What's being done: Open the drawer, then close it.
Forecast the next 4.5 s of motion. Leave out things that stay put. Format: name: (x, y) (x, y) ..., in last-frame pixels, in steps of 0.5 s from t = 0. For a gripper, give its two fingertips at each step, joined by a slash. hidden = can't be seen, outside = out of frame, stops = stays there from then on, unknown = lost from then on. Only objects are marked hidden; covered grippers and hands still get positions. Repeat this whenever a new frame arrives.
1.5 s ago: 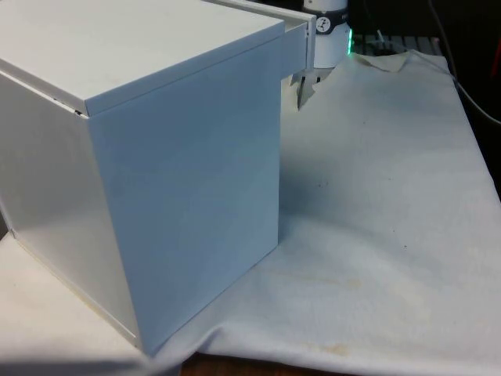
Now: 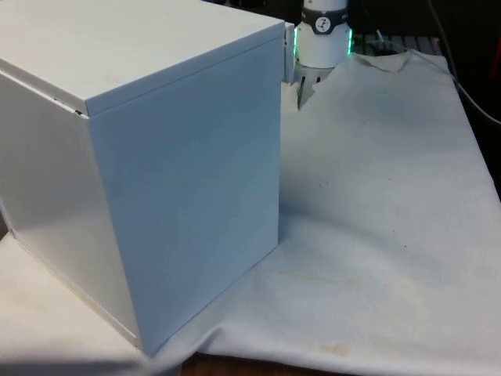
robot gripper: (229, 17)/(233, 19) (223, 19)/(228, 21) (218, 21)/(222, 23) (216, 22)/(221, 23) (216, 22)/(221, 23) (219, 20)/(223, 22) (228, 11)/(233, 13) outside outside outside

